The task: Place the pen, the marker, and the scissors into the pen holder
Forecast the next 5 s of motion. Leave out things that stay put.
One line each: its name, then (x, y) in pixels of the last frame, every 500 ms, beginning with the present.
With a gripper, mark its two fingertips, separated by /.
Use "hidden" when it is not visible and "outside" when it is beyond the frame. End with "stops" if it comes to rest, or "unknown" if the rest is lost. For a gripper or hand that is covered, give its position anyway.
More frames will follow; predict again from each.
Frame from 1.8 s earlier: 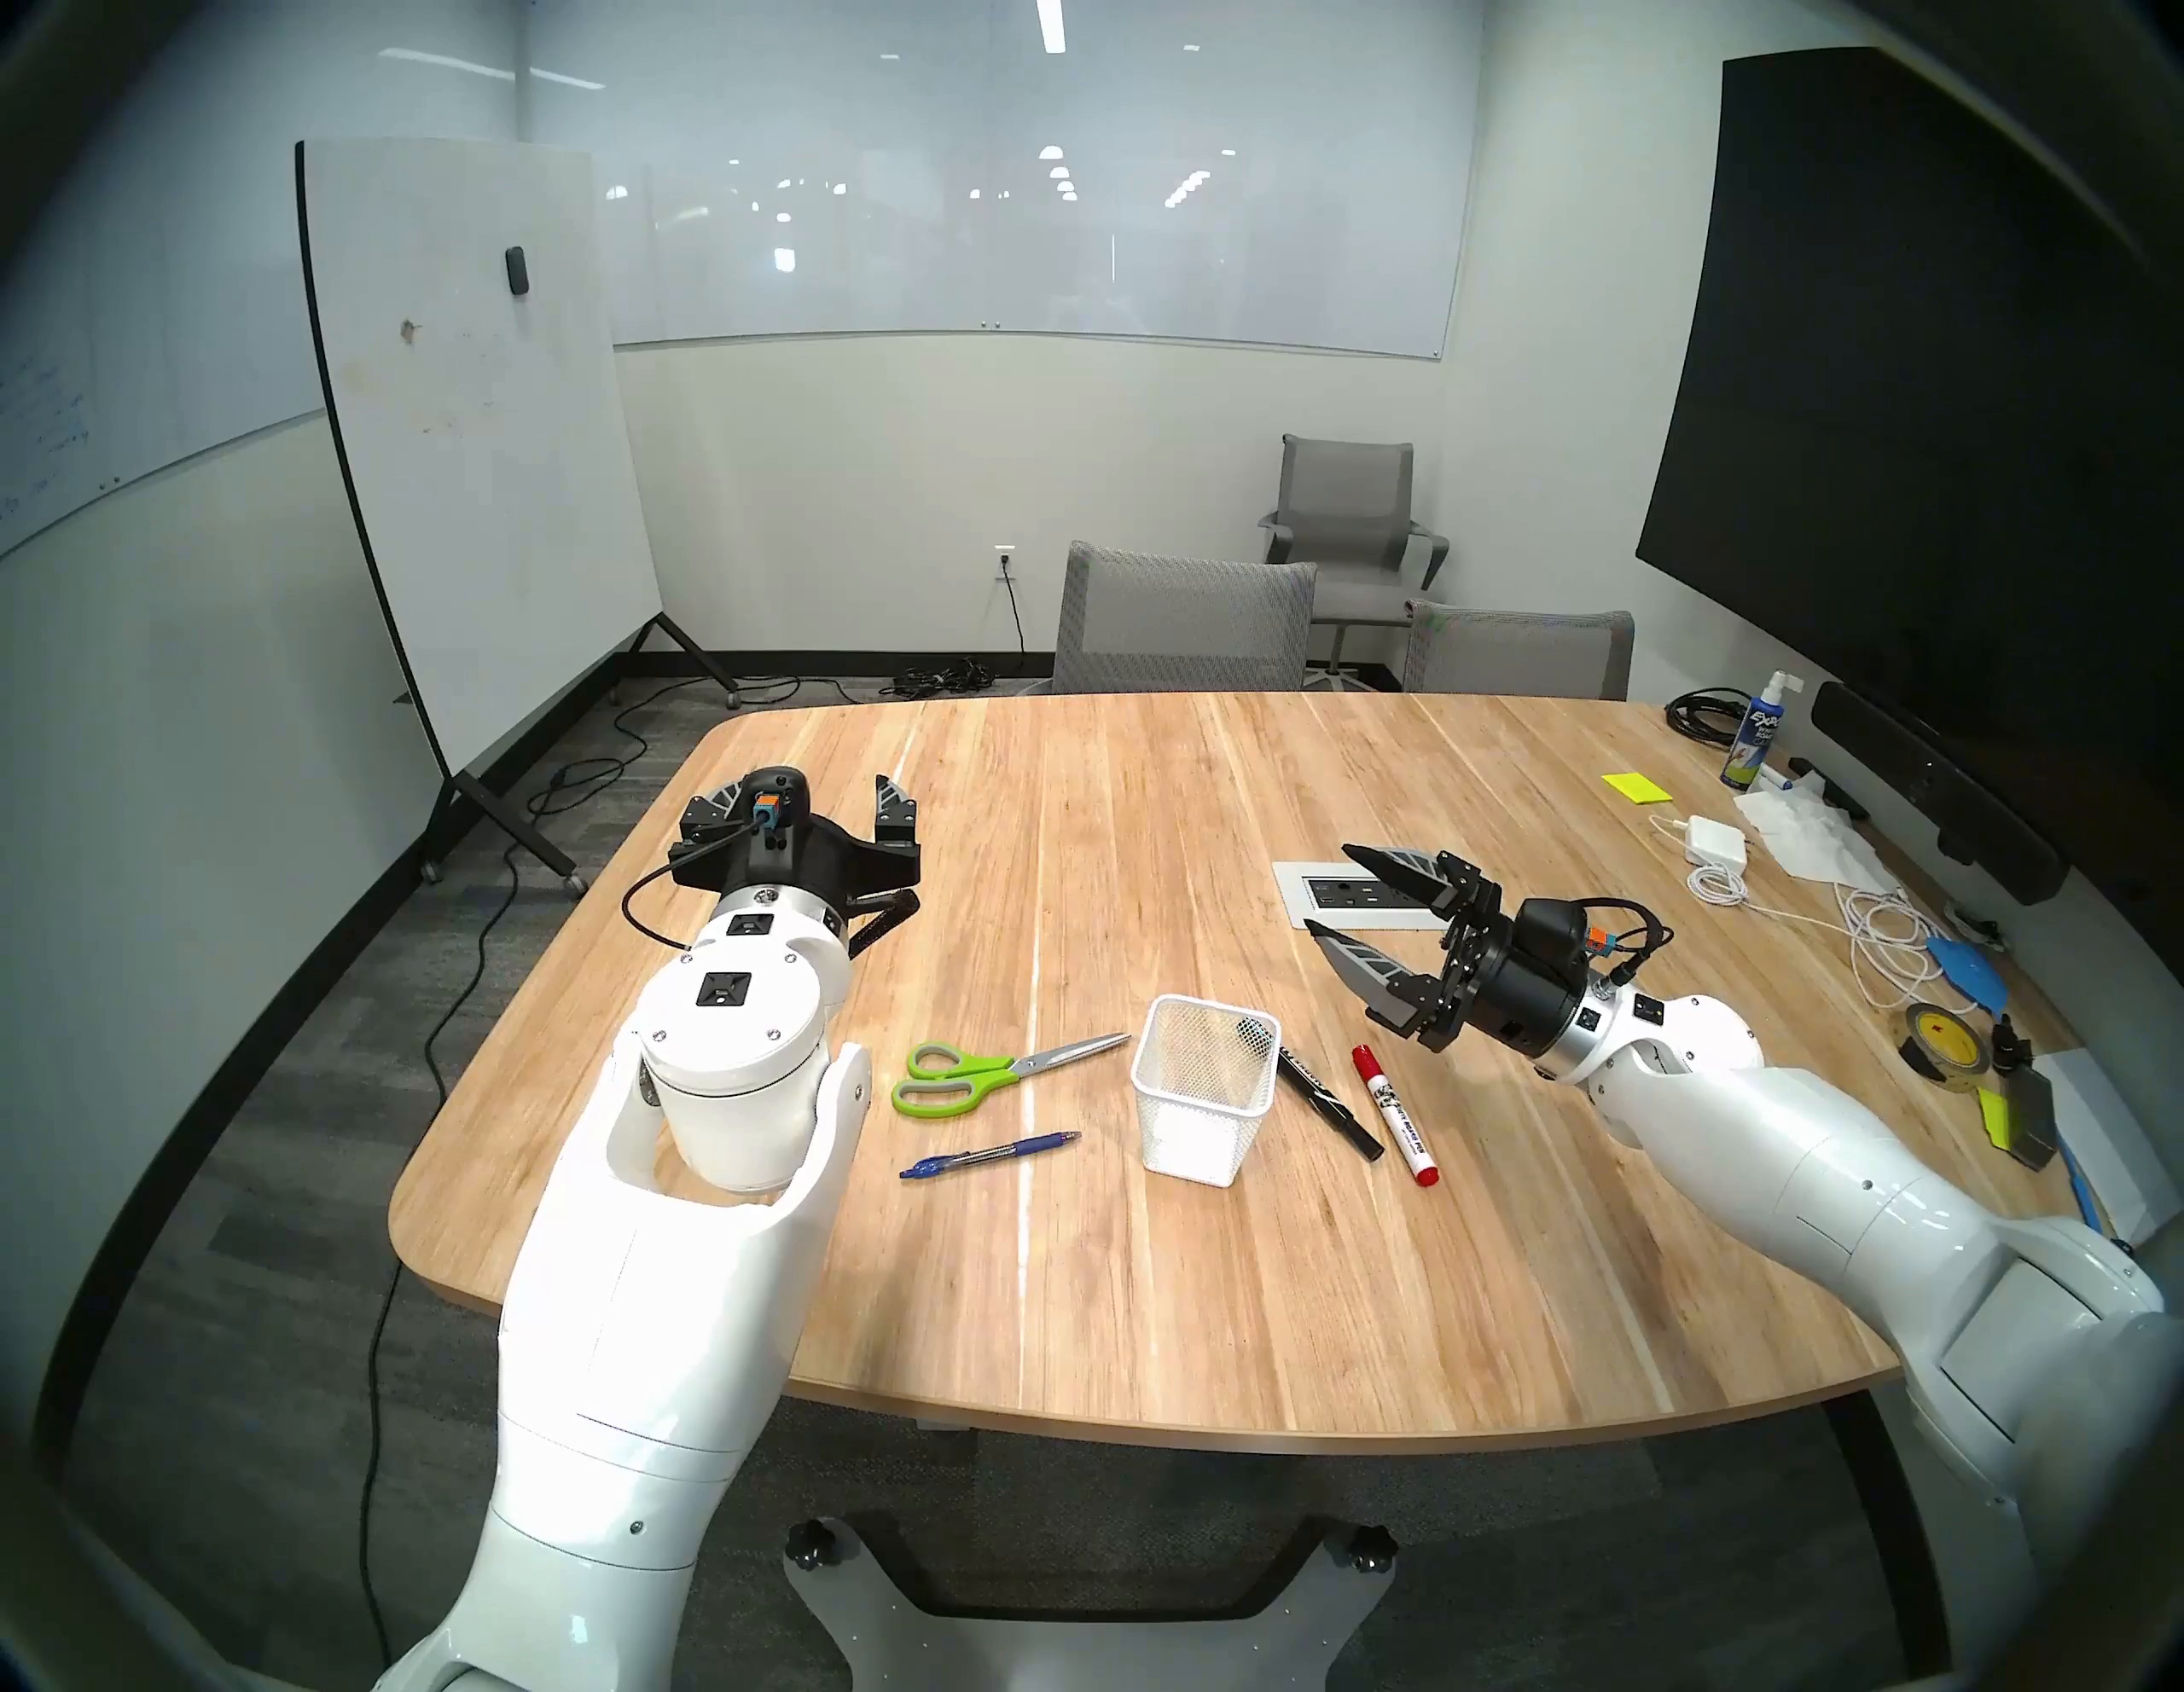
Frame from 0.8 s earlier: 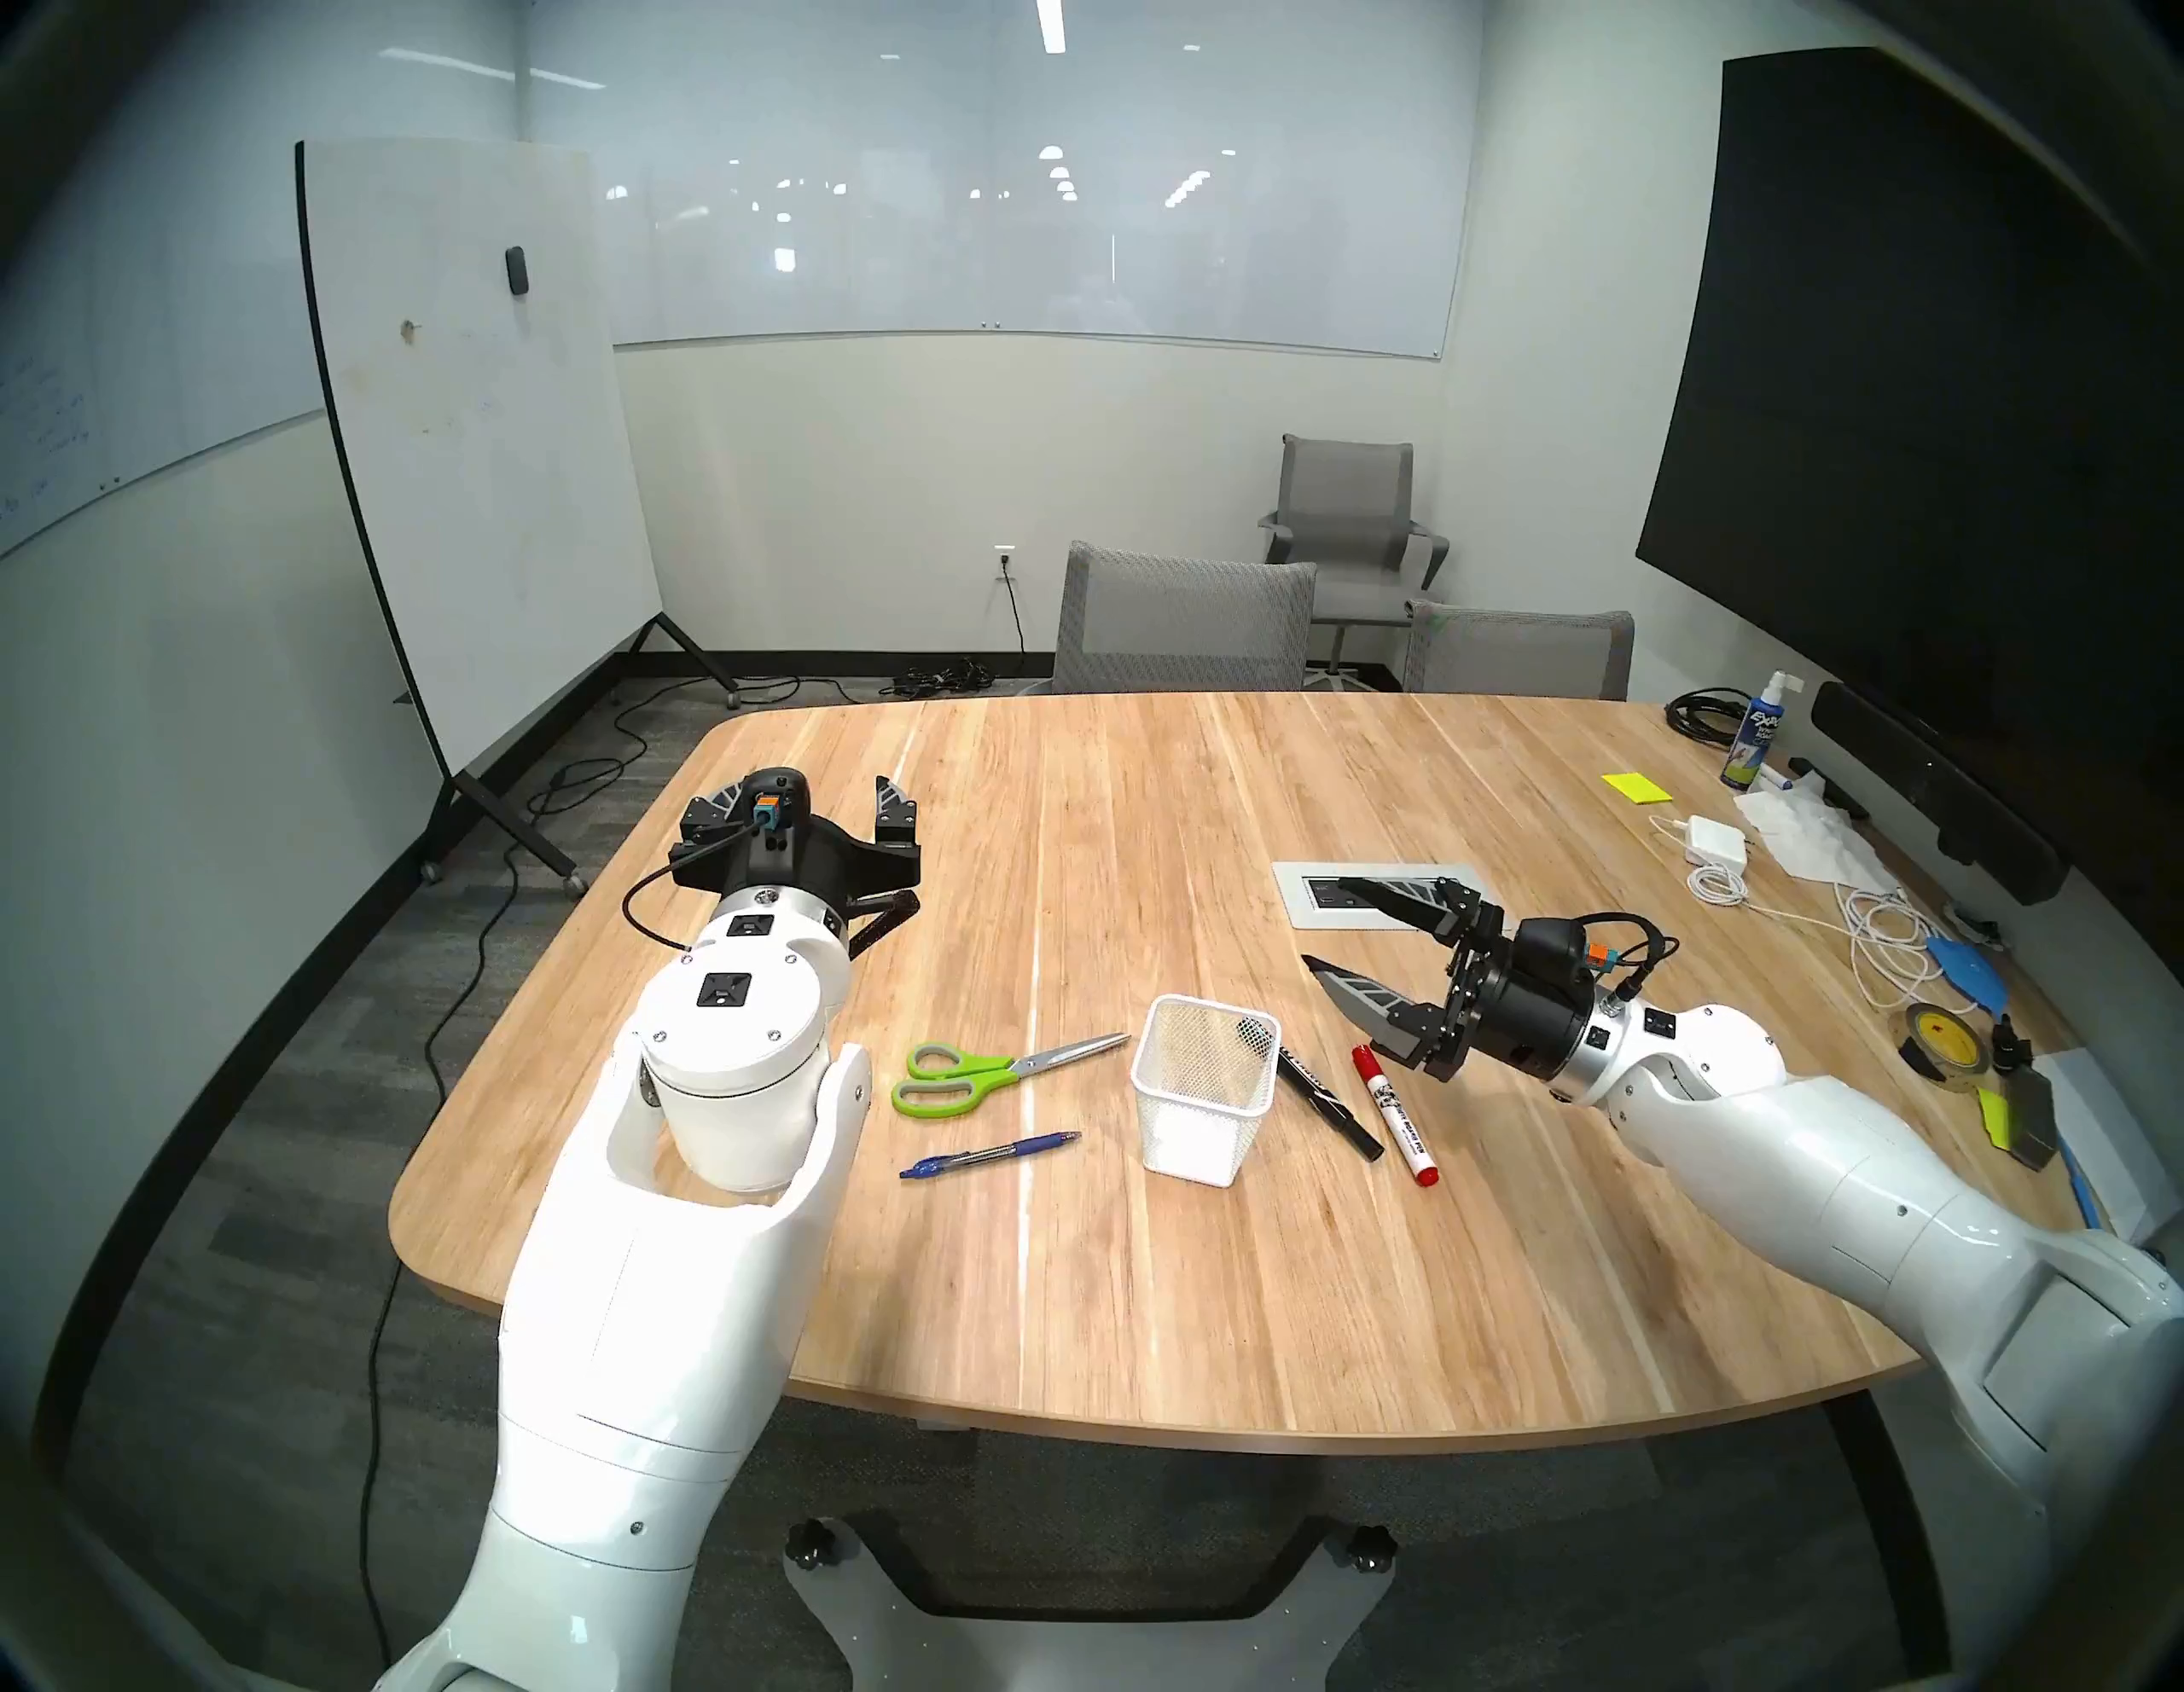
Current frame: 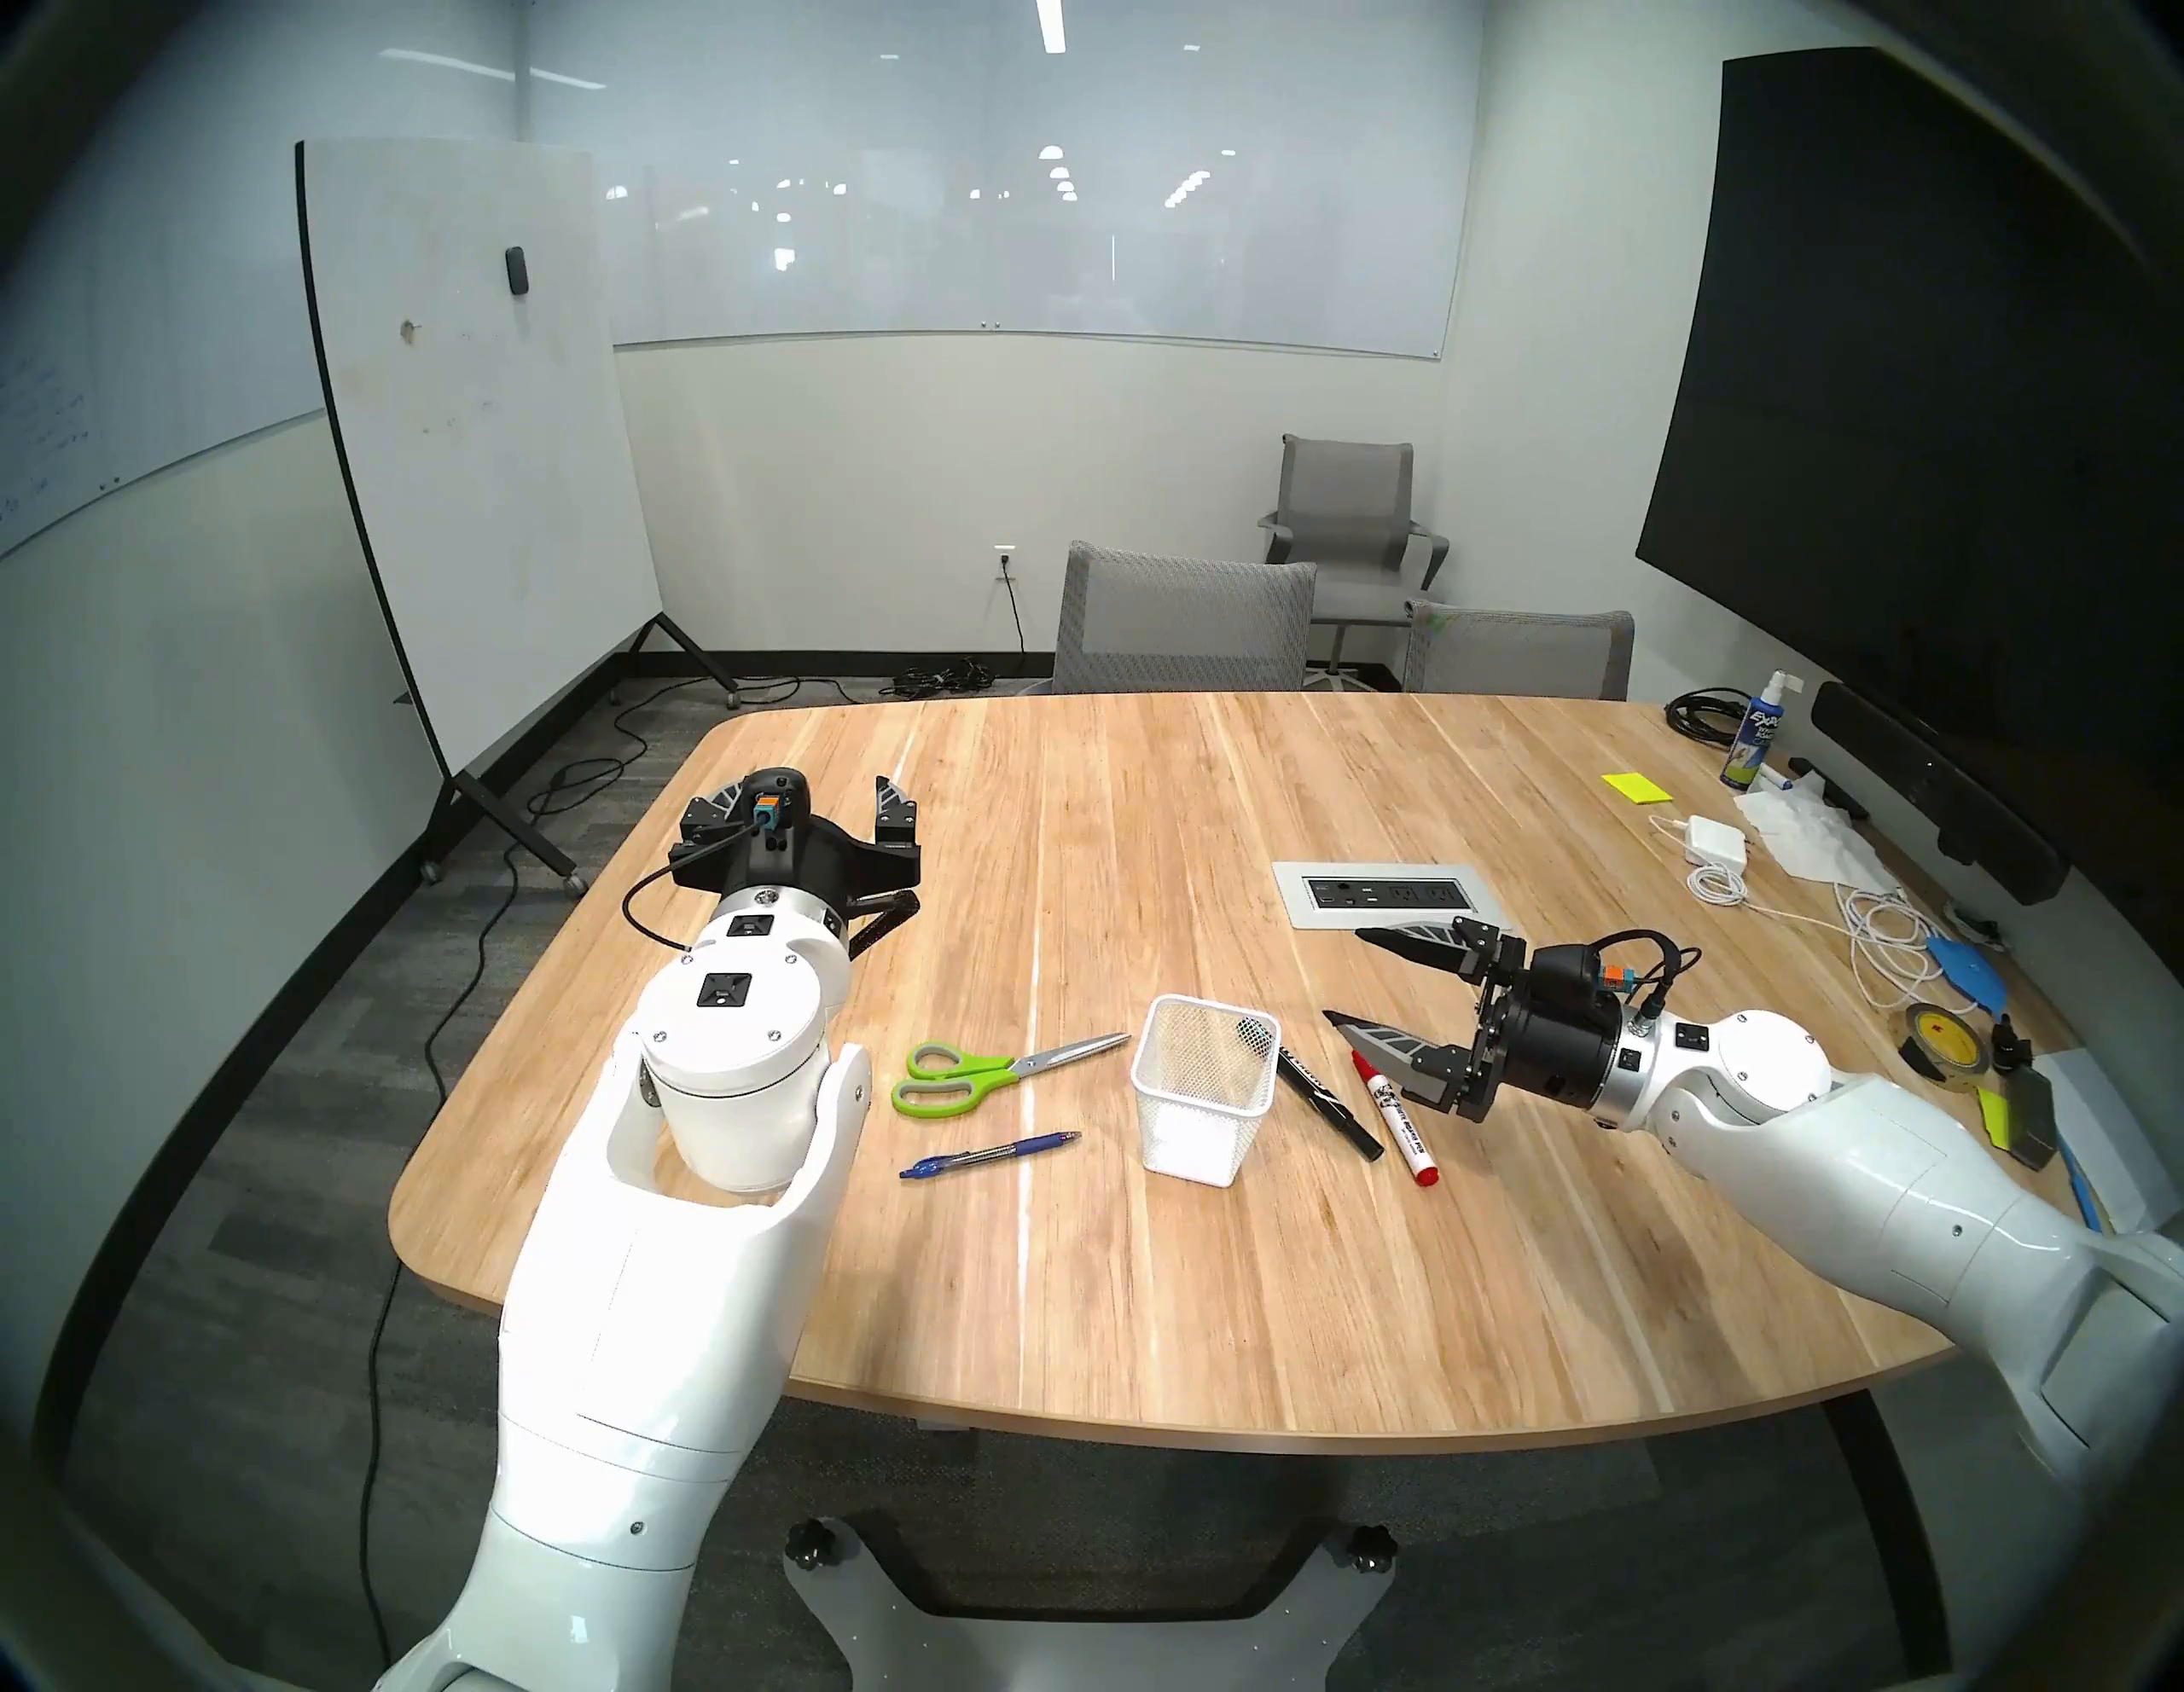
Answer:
robot's right gripper: (1362, 939)/(1332, 1017) (1354, 974)/(1326, 1052) (1349, 997)/(1323, 1075) (1345, 1027)/(1320, 1104) (1365, 1046)/(1340, 1124) (1345, 1066)/(1319, 1139) (1336, 1081)/(1310, 1152) (1328, 1085)/(1303, 1155) (1326, 1079)/(1301, 1147) stops

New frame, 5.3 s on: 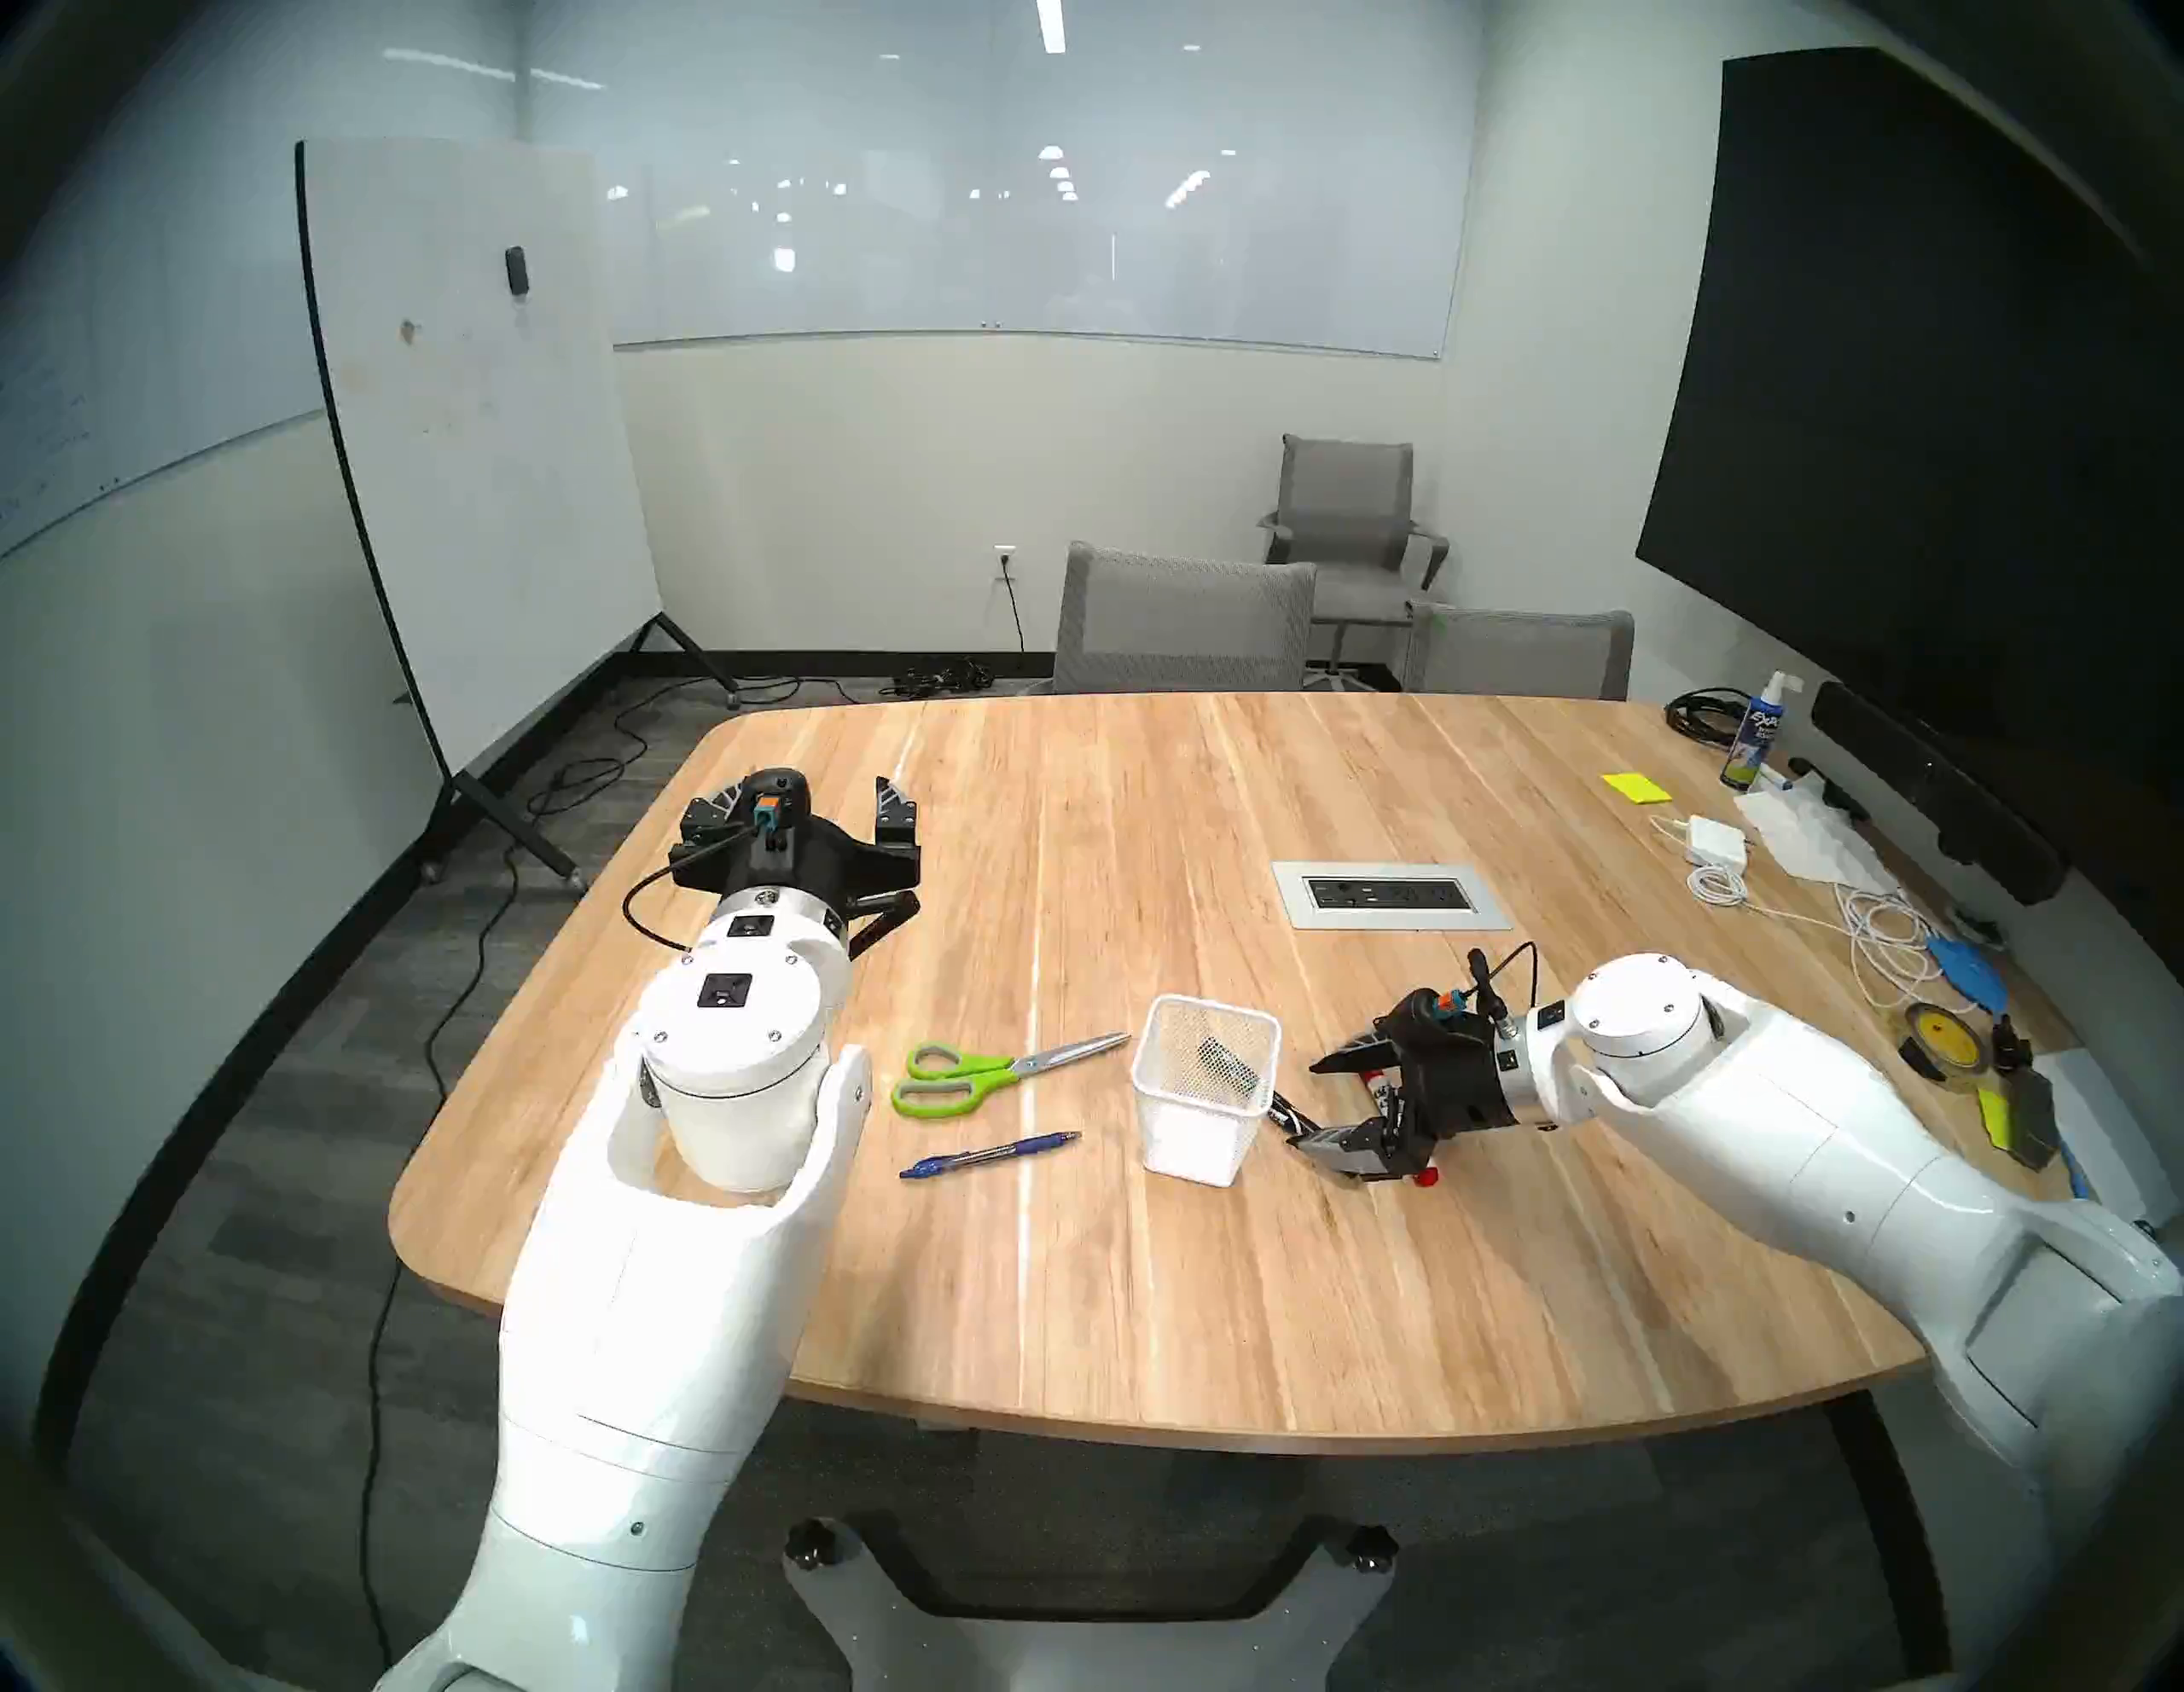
black marker: (1280, 1109) (1283, 1102) (1292, 1075) (1300, 1048) (1315, 1012) (1335, 973) (1359, 954) (1364, 945) (1347, 937) (1338, 943) (1321, 939)
robot's right gripper: (1317, 1070)/(1295, 1139) (1317, 1074)/(1295, 1142) (1301, 1104)/(1299, 1111) (1322, 1069)/(1319, 1075) (1342, 1033)/(1339, 1039) (1361, 999)/(1357, 1006) (1390, 983)/(1387, 990) (1386, 988)/(1383, 995) (1367, 973)/(1364, 980) (1351, 993)/(1348, 1001) (1340, 983)/(1337, 991)

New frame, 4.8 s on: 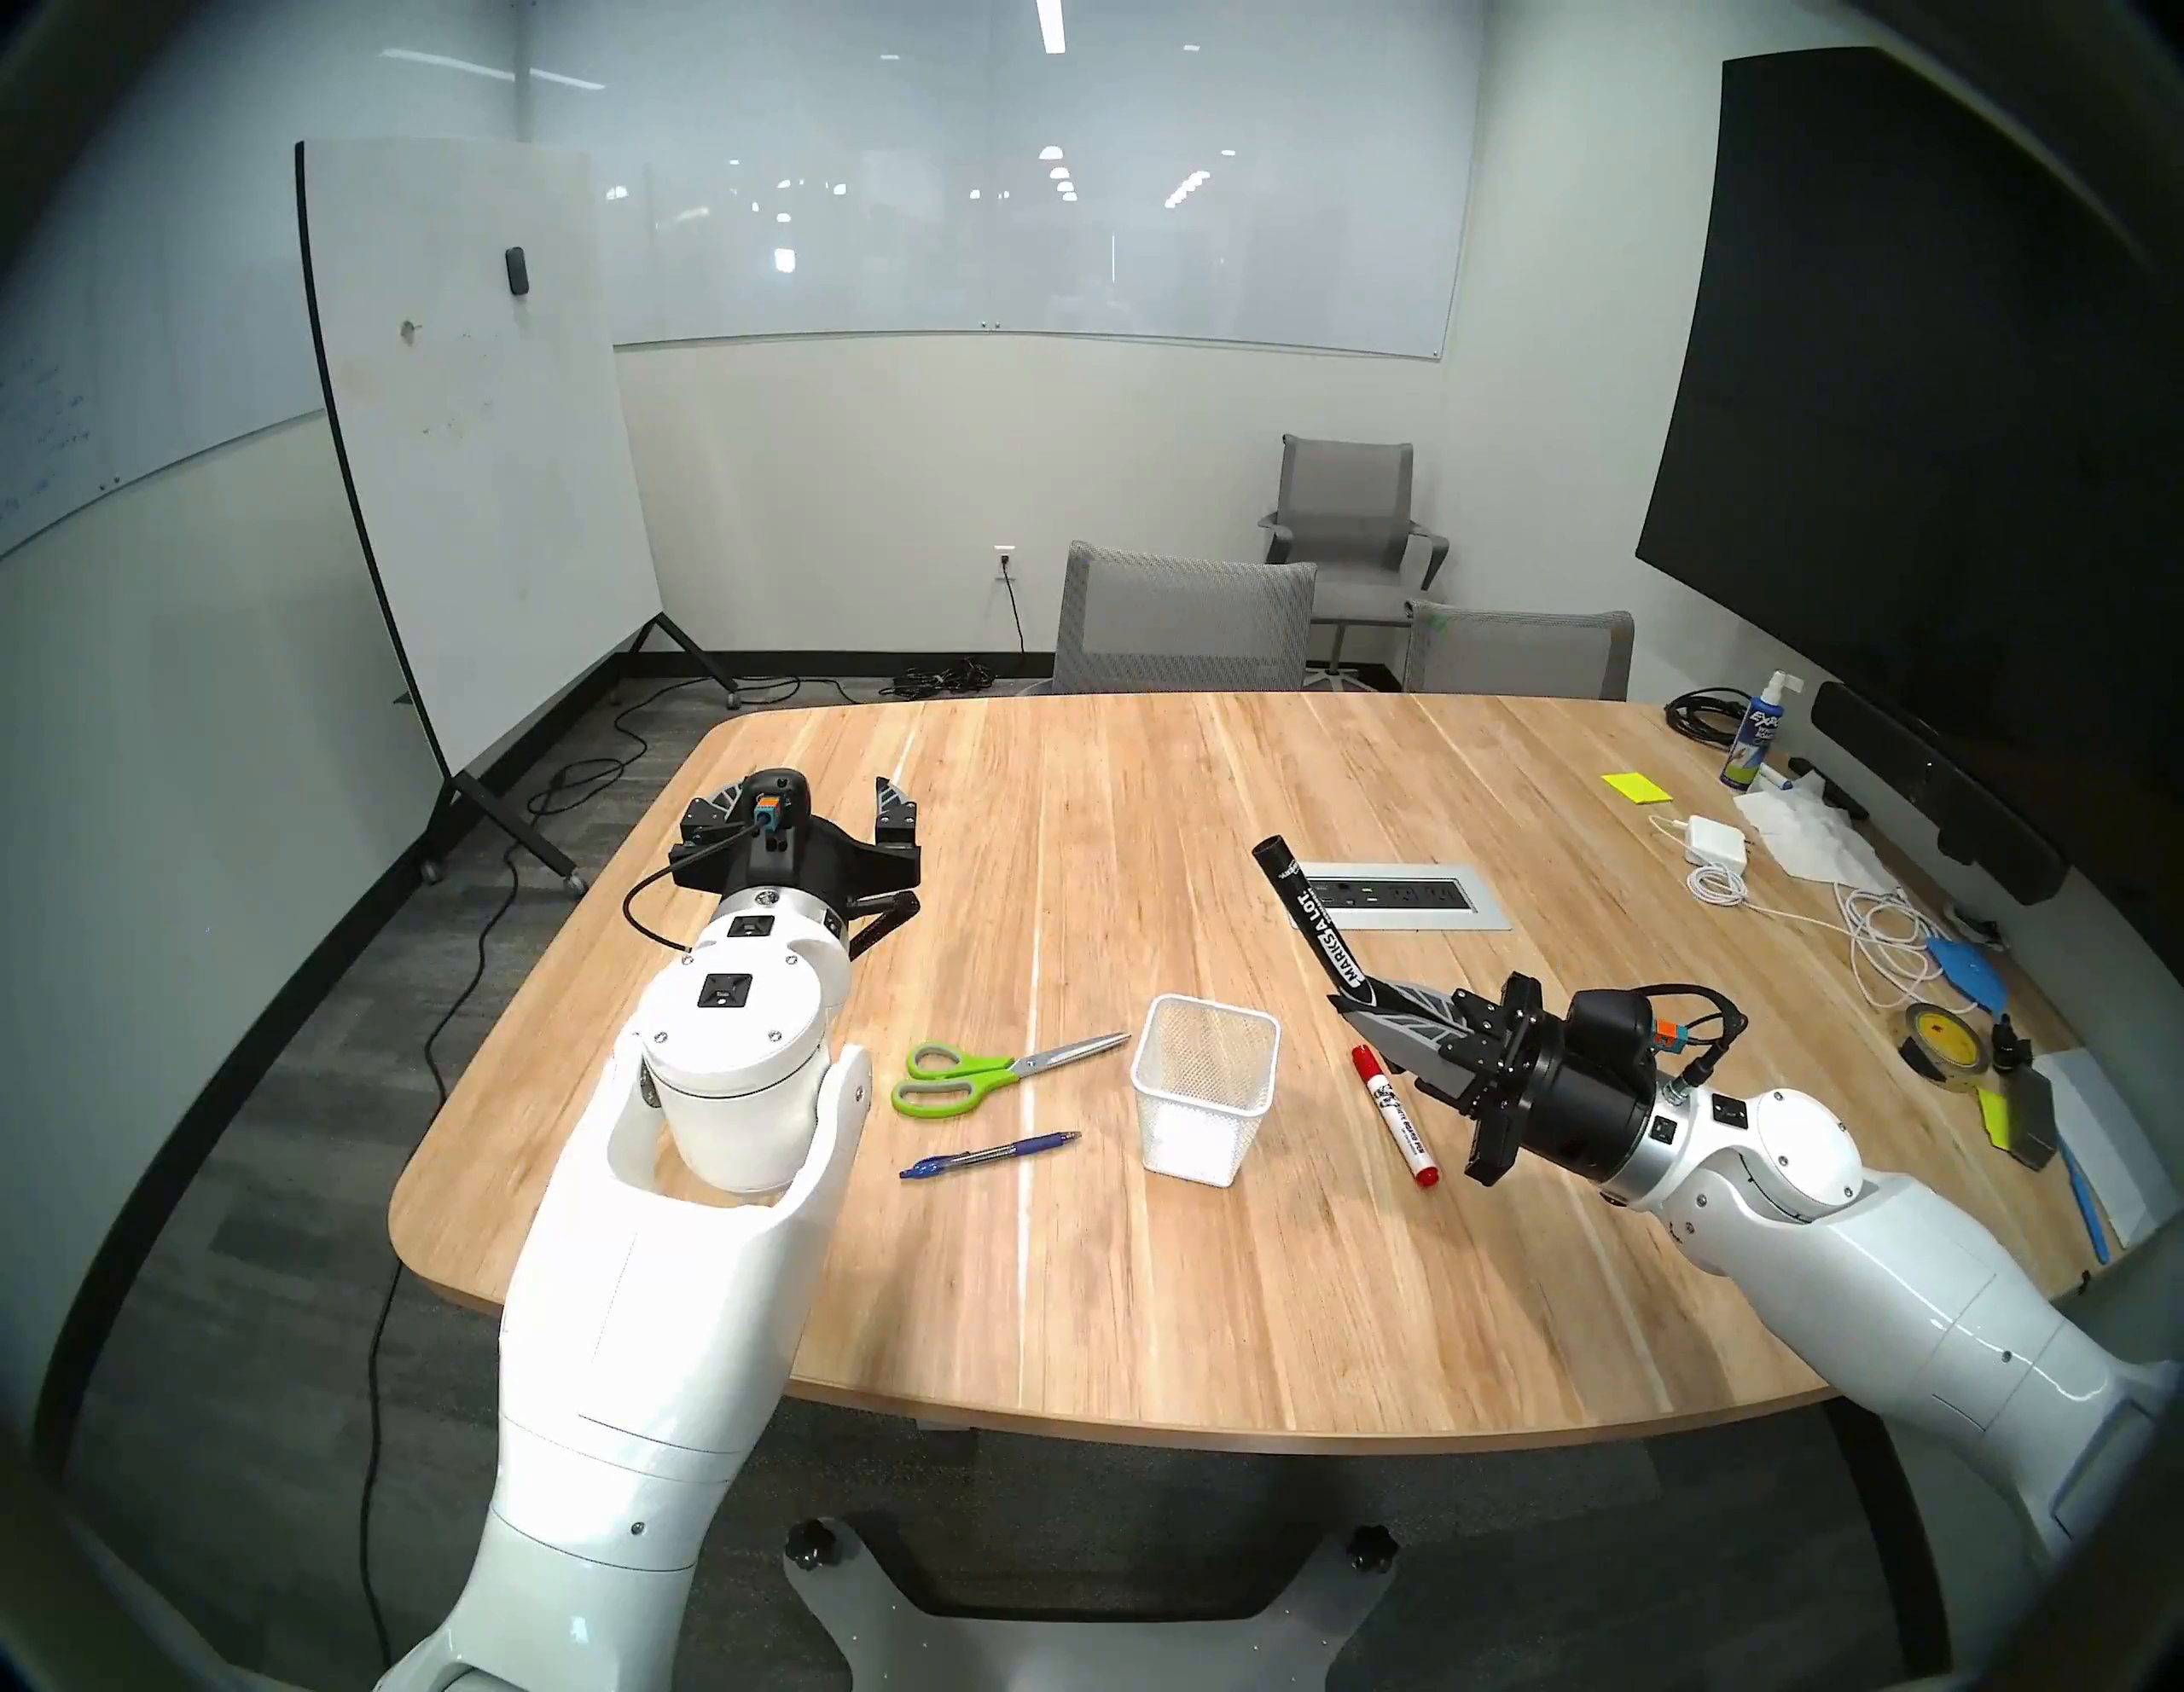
black marker: (1327, 945) (1310, 929) (1293, 914) (1287, 904) stops
robot's right gripper: (1345, 991)/(1342, 999) (1326, 960)/(1323, 968) (1302, 954)/(1299, 962) (1296, 940)/(1292, 948) stops

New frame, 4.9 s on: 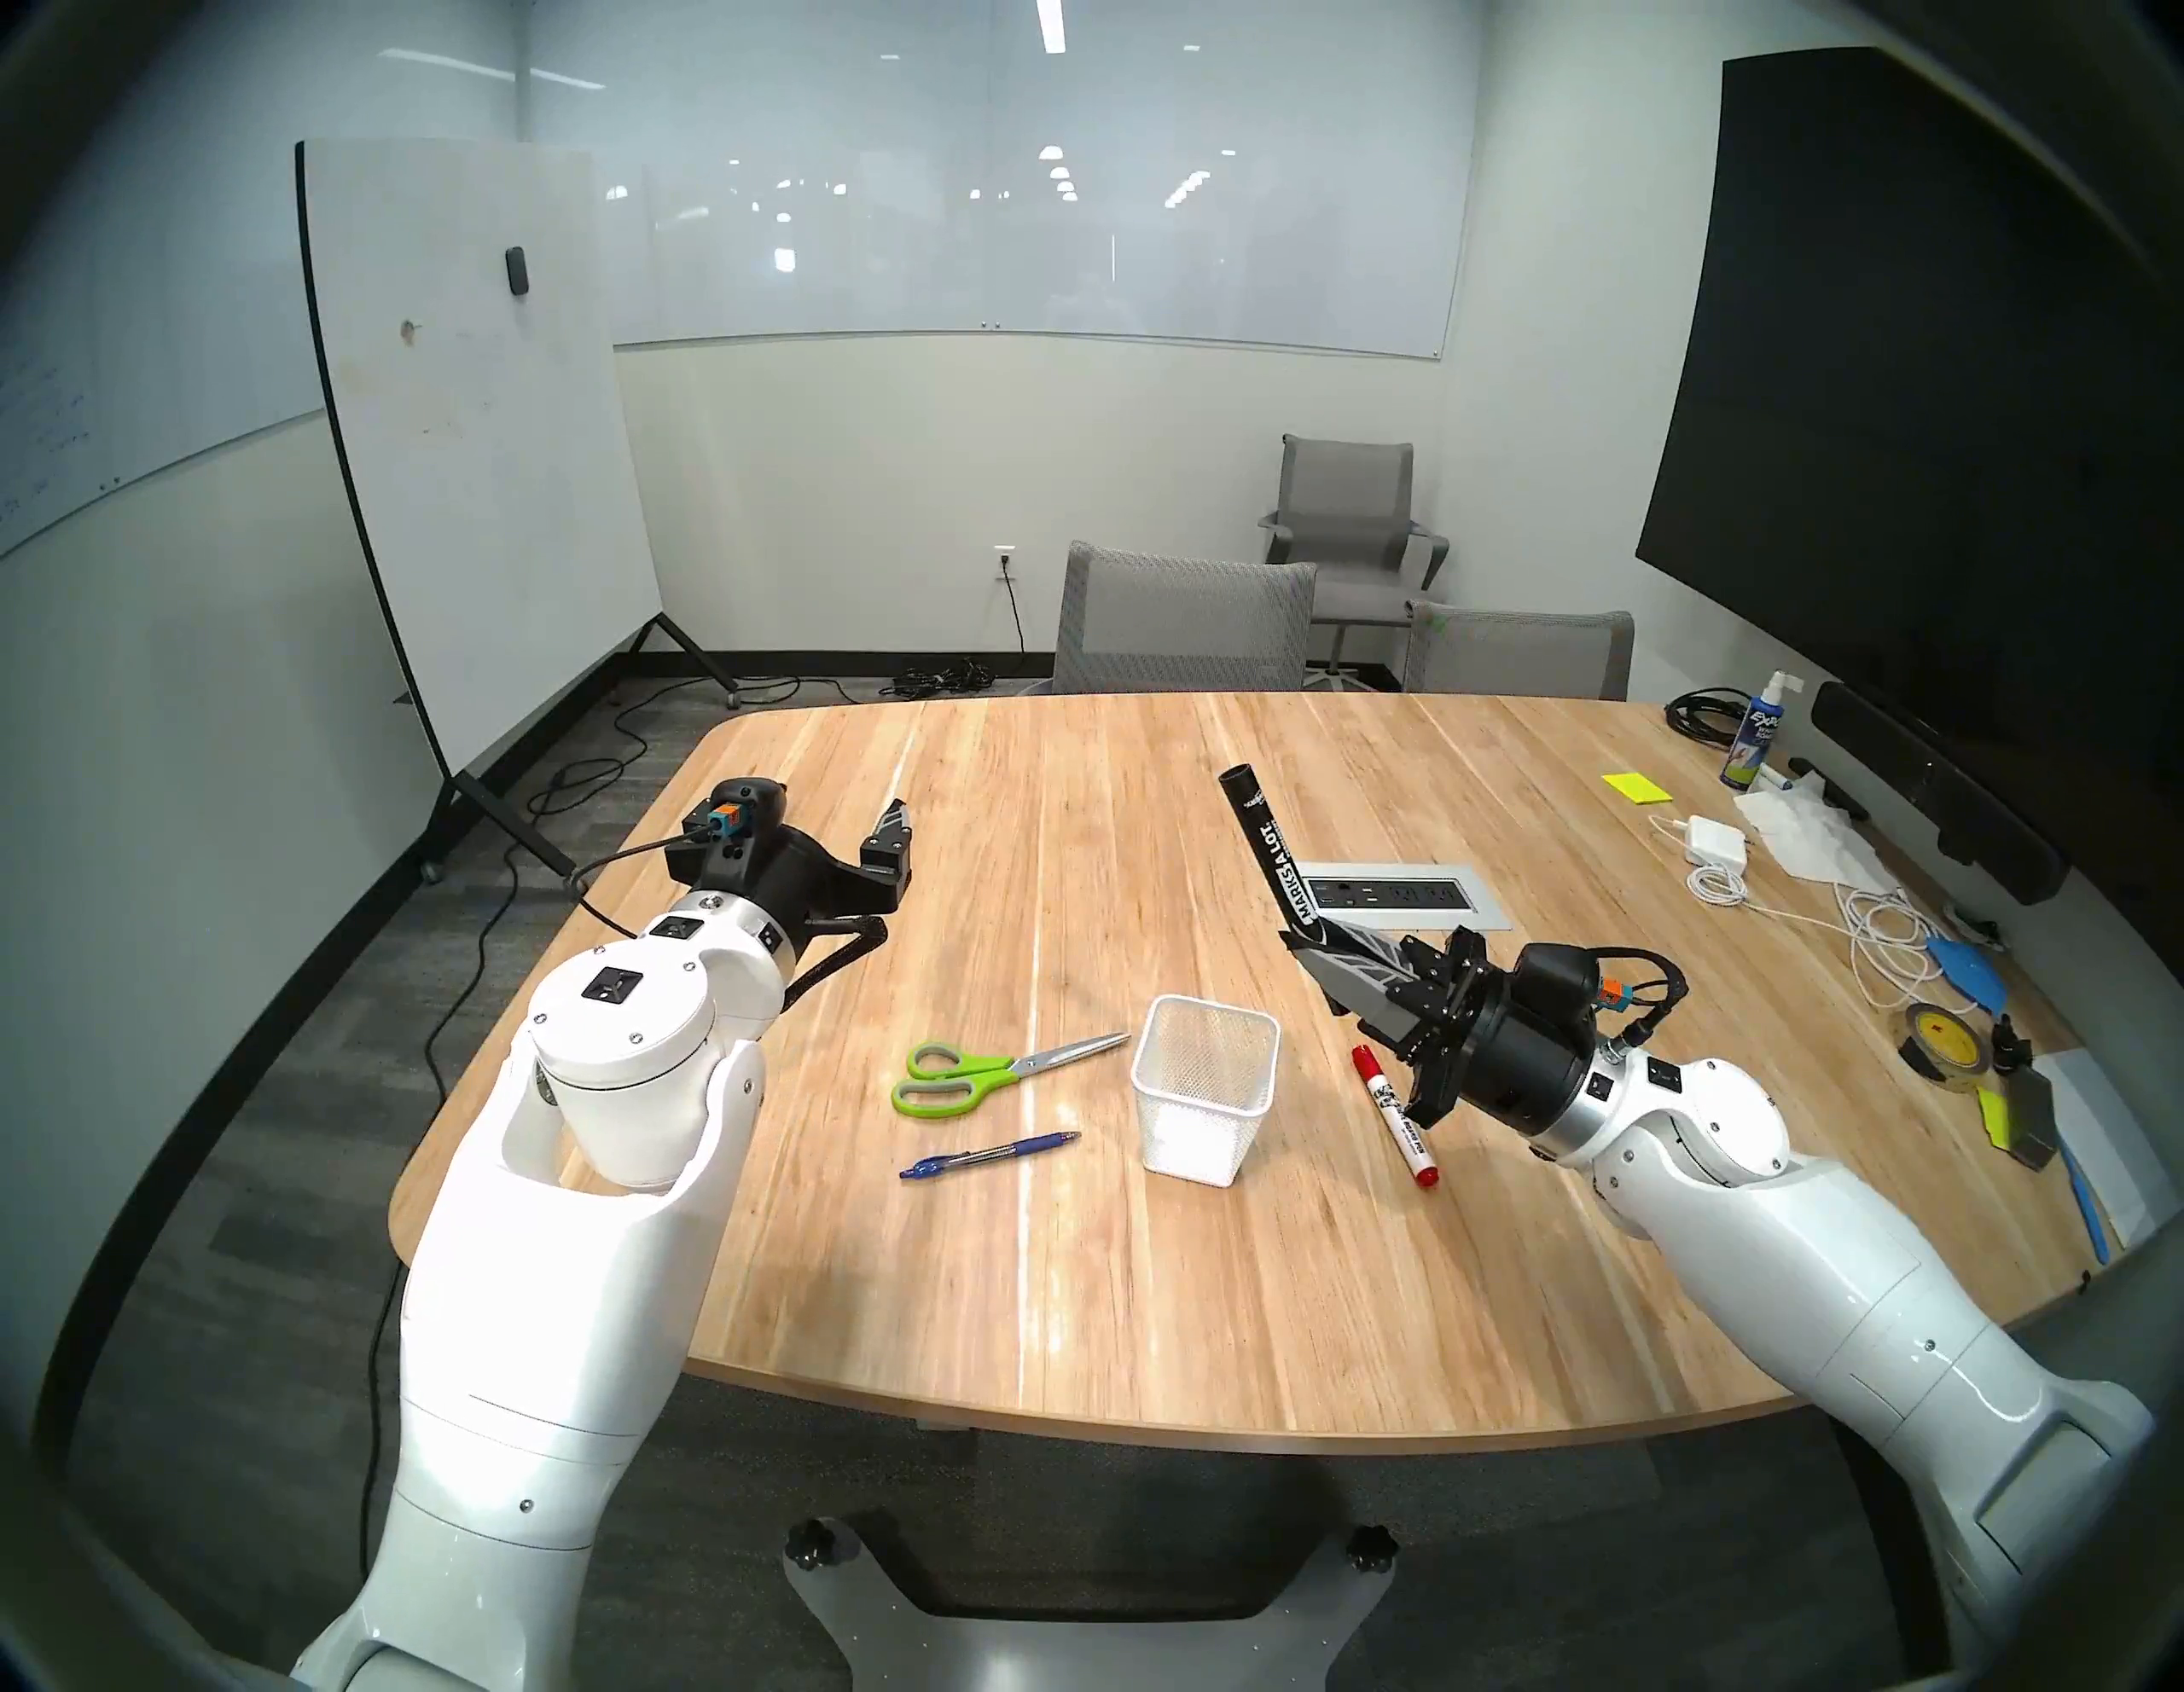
robot's left gripper: (790, 781)/(896, 796) (810, 779)/(914, 800) (821, 792)/(923, 818) (845, 796)/(944, 828) (863, 792)/(961, 829) (907, 793)/(1003, 833) (931, 790)/(1029, 830) (975, 787)/(1073, 830) (1013, 787)/(1111, 833) (1064, 778)/(1165, 824) (1072, 772)/(1175, 817)

